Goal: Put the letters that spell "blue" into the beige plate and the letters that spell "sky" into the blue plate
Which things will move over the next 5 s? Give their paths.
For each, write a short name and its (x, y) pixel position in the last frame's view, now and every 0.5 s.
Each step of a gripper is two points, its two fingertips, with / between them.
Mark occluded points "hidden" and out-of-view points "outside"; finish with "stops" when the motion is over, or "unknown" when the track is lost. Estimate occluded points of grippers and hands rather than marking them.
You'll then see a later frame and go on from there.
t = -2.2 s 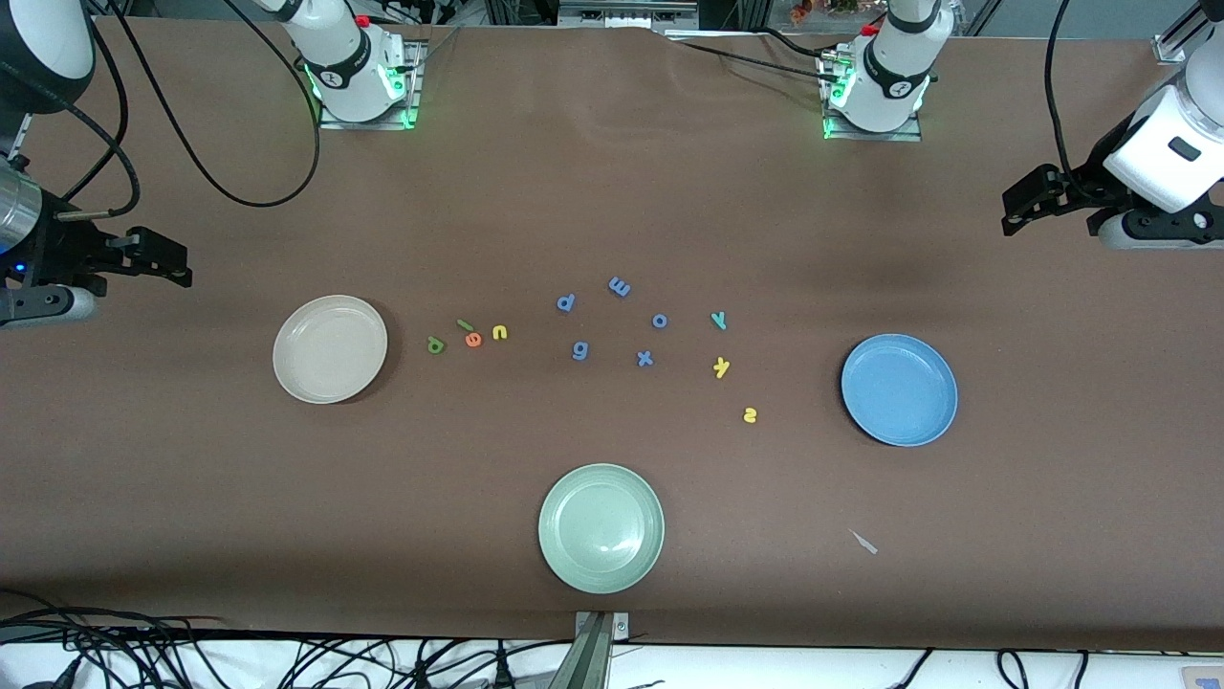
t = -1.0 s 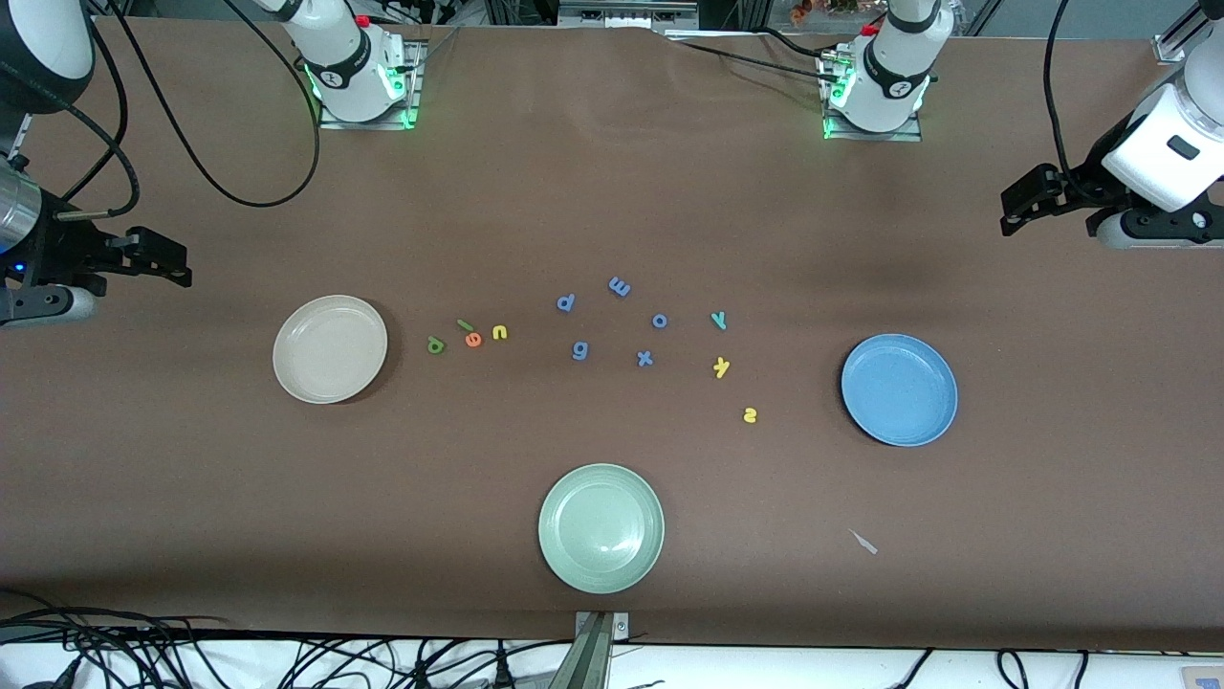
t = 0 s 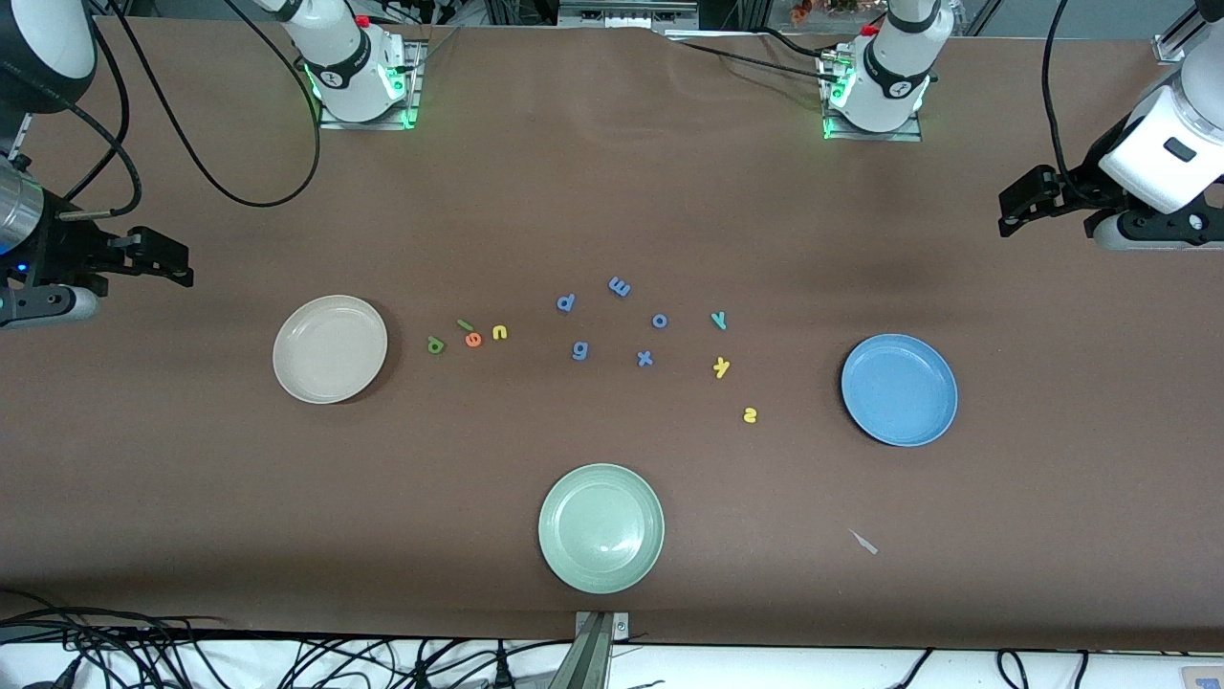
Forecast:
robot's left gripper: (1003, 229)/(1082, 229) (1003, 229)/(1082, 229) (1003, 229)/(1082, 229) (1003, 229)/(1082, 229) (1003, 229)/(1081, 229) (995, 237)/(1072, 238) (961, 241)/(1035, 245) (881, 257)/(948, 269) (773, 306)/(830, 326) (698, 341)/(746, 364) (691, 354)/(734, 376)
robot's right gripper: (110, 288)/(188, 279) (111, 288)/(189, 279) (111, 288)/(189, 279) (111, 288)/(189, 279) (111, 288)/(189, 279) (108, 288)/(186, 280) (83, 287)/(161, 282) (115, 294)/(192, 286) (201, 321)/(268, 312) (371, 323)/(424, 325) (398, 310)/(448, 318)

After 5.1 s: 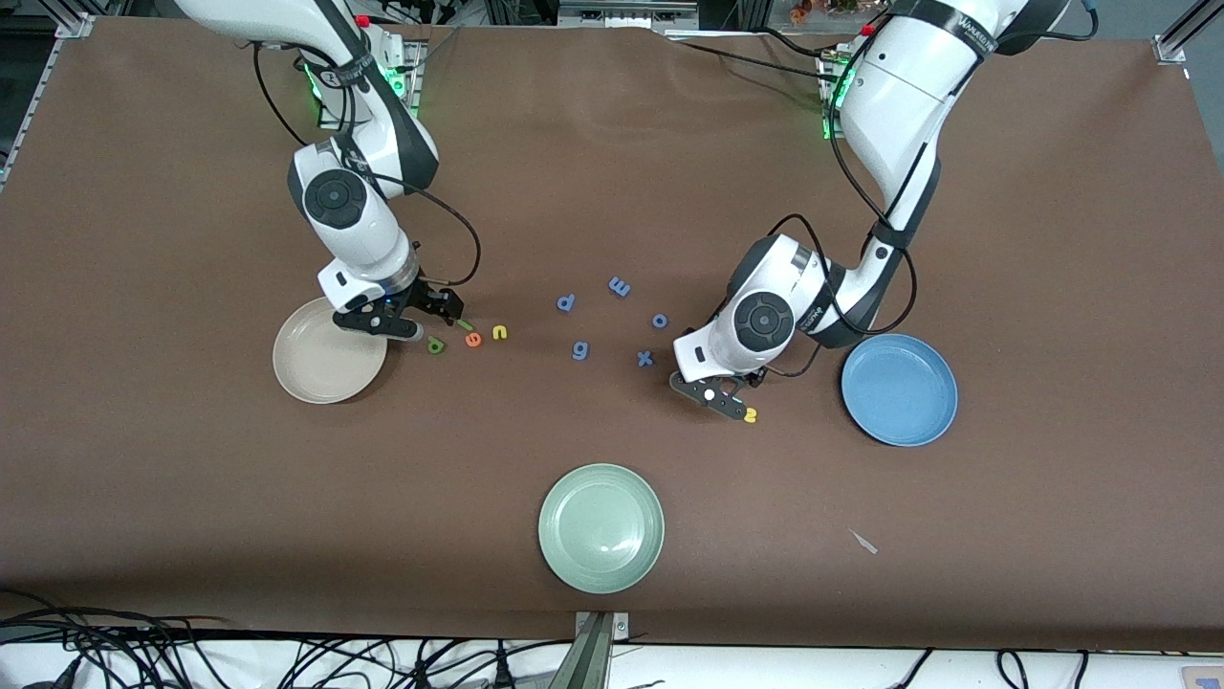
green letter b: (434, 344) (434, 344) (434, 344) hidden hidden hidden hidden (325, 350) stops
robot's left gripper: (692, 353)/(734, 375) (707, 359)/(723, 368) (718, 359)/(730, 364) (817, 354)/(830, 359) (880, 373)/(893, 379) (866, 368)/(898, 383) (788, 338)/(842, 352) (745, 380)/(800, 393) (722, 401)/(771, 411) (726, 411)/(761, 417) (744, 417)/(756, 419)
robot's right gripper: (399, 313)/(449, 321) (407, 330)/(453, 339) (409, 340)/(452, 350) (421, 346)/(447, 351) (423, 342)/(438, 345) (366, 333)/(383, 334) (313, 336)/(351, 337) (392, 316)/(428, 326) (448, 327)/(483, 337) (461, 337)/(494, 347) (463, 337)/(491, 345)

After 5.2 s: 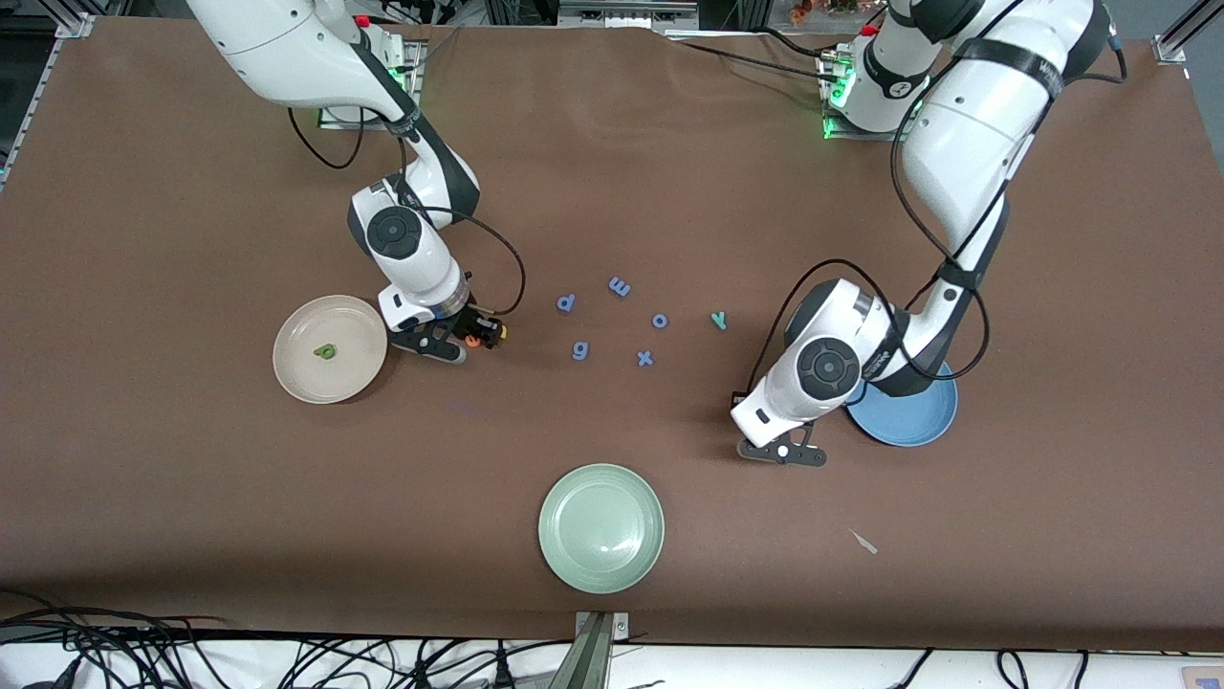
orange letter e: (472, 339) (472, 339) (417, 341) (348, 344) hidden (348, 344) stops
robot's left gripper: (756, 412)/(769, 413) (835, 379)/(848, 382) (874, 380)/(894, 386) (836, 371)/(887, 389) (759, 339)/(813, 345) (708, 325)/(757, 324) (688, 308)/(731, 307) (696, 311)/(729, 311) (705, 314)/(724, 313) (709, 315)/(722, 314) (748, 318)/(762, 318)
robot's right gripper: (464, 337)/(490, 345) (471, 338)/(486, 342) (408, 341)/(425, 344) (332, 342)/(350, 341) (373, 331)/(401, 333) (431, 312)/(458, 318) (445, 315)/(472, 322) (455, 318)/(481, 324) (457, 324)/(483, 330) stops

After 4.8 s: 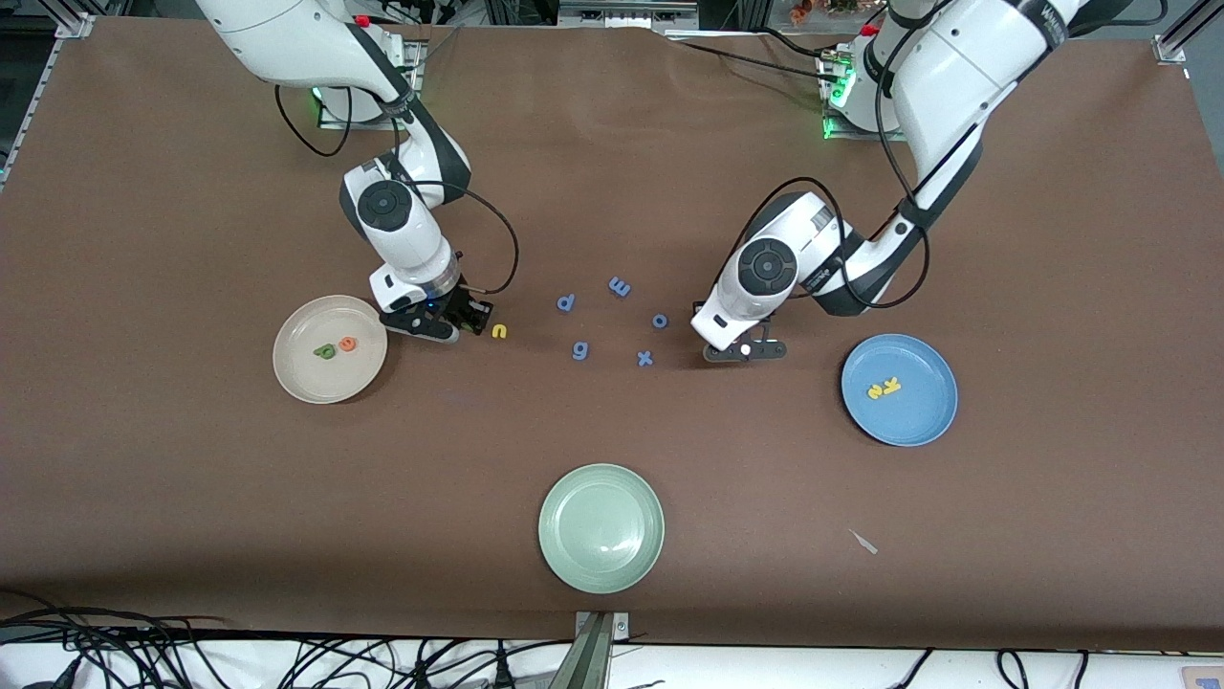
yellow letter u: (499, 331) (499, 331) (499, 331) (499, 331) (499, 331) (499, 331) hidden hidden hidden (339, 325) (344, 317)
robot's left gripper: (719, 318)/(732, 317) (809, 340)/(824, 341) (905, 367)/(921, 371) (897, 371)/(955, 385) (968, 358)/(1048, 368) (984, 348)/(1058, 348) (1011, 339)/(1084, 330) (993, 278)/(1070, 275) (1002, 272)/(1078, 272) (998, 265)/(1074, 265) (997, 262)/(1073, 261)
robot's right gripper: (461, 327)/(478, 331) (457, 328)/(474, 332) (369, 333)/(389, 335) (339, 329)/(373, 330) (425, 322)/(462, 329) (481, 325)/(516, 334) (484, 325)/(518, 333) (497, 330)/(510, 333) (412, 336)/(426, 337) (303, 305)/(325, 304) (196, 251)/(265, 252)

